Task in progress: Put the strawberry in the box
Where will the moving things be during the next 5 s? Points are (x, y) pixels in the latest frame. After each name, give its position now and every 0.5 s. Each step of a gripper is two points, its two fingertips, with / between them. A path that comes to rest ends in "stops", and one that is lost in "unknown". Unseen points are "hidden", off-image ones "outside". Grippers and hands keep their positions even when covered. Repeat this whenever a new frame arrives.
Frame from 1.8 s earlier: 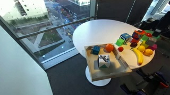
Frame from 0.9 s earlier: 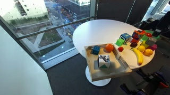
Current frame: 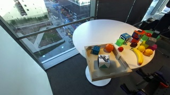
gripper: (162, 31)/(154, 37) (157, 32)/(149, 38) (149, 35)/(142, 40) (141, 38)/(137, 44) (136, 39)/(133, 45) (136, 39)/(133, 45) (135, 39)/(132, 45) (130, 40)/(127, 46) (125, 43)/(124, 49) (120, 43)/(119, 49) (118, 45)/(118, 51)

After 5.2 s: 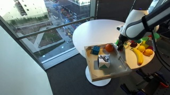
red strawberry: (121, 49) (121, 49) (121, 49) (121, 49) (121, 49) (121, 49) (121, 49) (122, 47) (121, 45) (119, 45) (115, 47)
gripper: (118, 46)/(117, 51) (117, 48)/(117, 49) (118, 47)/(118, 48) (119, 44)/(118, 48) (121, 45)/(120, 50) (123, 46)/(122, 51) (122, 47)/(122, 50) (123, 46)/(122, 49) (123, 44)/(122, 47) (120, 42)/(119, 46) (115, 43)/(114, 46)

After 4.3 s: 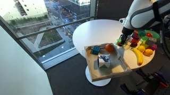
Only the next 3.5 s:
red strawberry: (120, 44) (116, 46) (113, 48) (111, 51) (111, 53) stops
gripper: (122, 43)/(121, 46) (117, 42)/(116, 46) (113, 45)/(112, 49) (112, 50)/(112, 54) (113, 51)/(112, 57) (115, 48)/(113, 55) (120, 44)/(117, 50) (129, 44)/(126, 50)

